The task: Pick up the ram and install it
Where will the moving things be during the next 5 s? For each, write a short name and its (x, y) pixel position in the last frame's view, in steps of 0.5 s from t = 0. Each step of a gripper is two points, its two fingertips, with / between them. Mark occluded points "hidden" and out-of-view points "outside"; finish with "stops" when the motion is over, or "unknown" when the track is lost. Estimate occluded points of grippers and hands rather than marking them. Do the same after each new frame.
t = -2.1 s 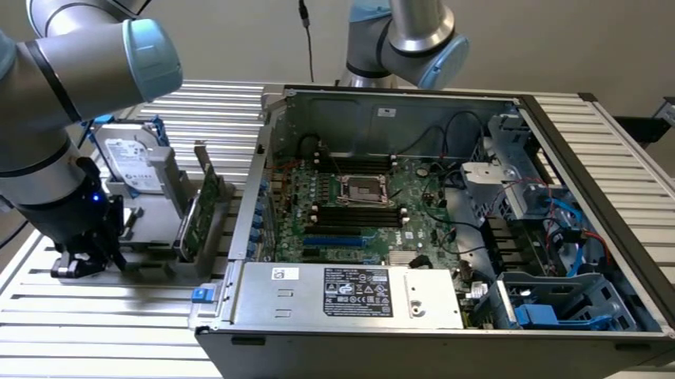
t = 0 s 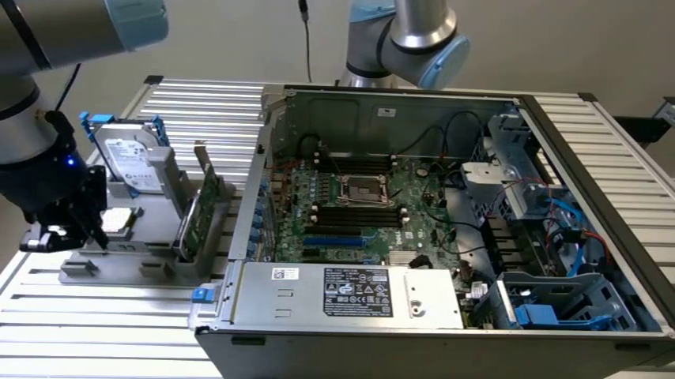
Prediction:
green RAM stick: (103, 245) (100, 236) (99, 225) (100, 215) (100, 202) (101, 191) (104, 182) (113, 176) (126, 170) (138, 164) (148, 158)
gripper: (98, 244)/(97, 246) (96, 234)/(95, 236) (97, 223)/(95, 225) (99, 212)/(98, 214) (102, 199)/(101, 201) (107, 185)/(105, 187) (111, 178)/(109, 180) (121, 172)/(120, 174) (135, 166)/(134, 168) (148, 159)/(147, 161) (159, 153)/(158, 155)

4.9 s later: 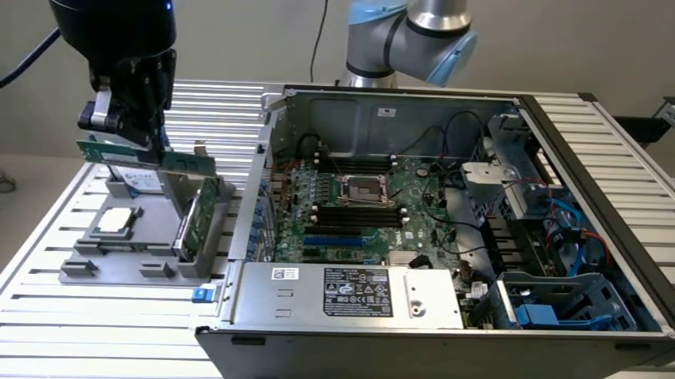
green RAM stick: (147, 159) (155, 154) (163, 149) (173, 145) (186, 140) (199, 135) (213, 130) (223, 128) (233, 128) (245, 129) (256, 130)
gripper: (157, 154)/(156, 156) (166, 149)/(165, 151) (172, 145)/(171, 147) (184, 141)/(183, 143) (199, 136)/(198, 138) (212, 130)/(211, 132) (226, 126)/(225, 128) (235, 124)/(234, 126) (246, 121)/(245, 123) (261, 121)/(260, 123) (268, 125)/(267, 127)

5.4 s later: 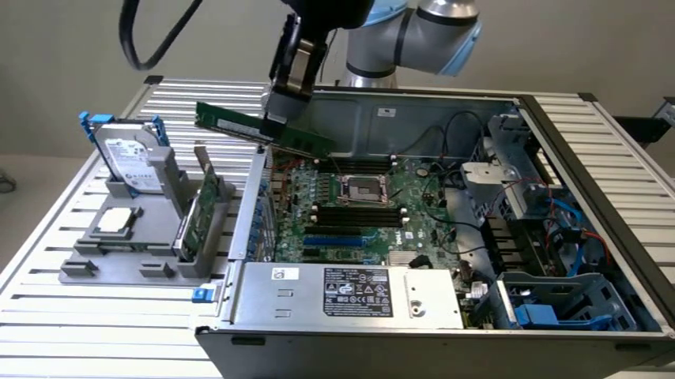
green RAM stick: (265, 131) (286, 134) (306, 133) (321, 132) (331, 132) (341, 134) (351, 136) (358, 136) (362, 136) (371, 138) (375, 141)
gripper: (278, 128)/(277, 130) (299, 132)/(299, 134) (317, 132)/(317, 134) (329, 128)/(329, 130) (339, 127)/(339, 129) (353, 131)/(354, 133) (364, 132)/(365, 134) (364, 131)/(364, 133) (367, 131)/(368, 133) (378, 133)/(378, 135) (382, 137)/(383, 139)

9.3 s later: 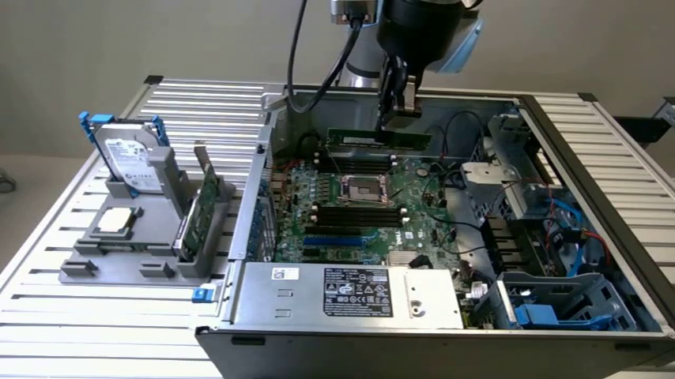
green RAM stick: (379, 140) (373, 142) (366, 145) (360, 149) (365, 156) (371, 162) (377, 168) (374, 173) (371, 178) (368, 183) (365, 187)
gripper: (382, 136)/(383, 137) (381, 136)/(381, 138) (367, 141)/(367, 142) (364, 146)/(364, 148) (376, 151)/(377, 153) (381, 157)/(381, 159) (380, 164)/(380, 165) (378, 170)/(379, 171) (375, 175)/(376, 177) (373, 180)/(373, 182) (371, 185)/(371, 186)

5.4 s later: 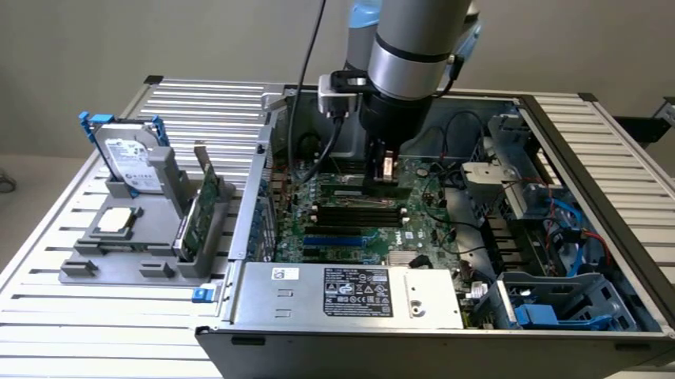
green RAM stick: (364, 193) (363, 196) (362, 201) (362, 205) (361, 208) stops
gripper: (369, 188)/(369, 190) (367, 193)/(368, 195) (367, 197)/(367, 199) (366, 201)/(366, 203) (365, 205)/(366, 207) stops

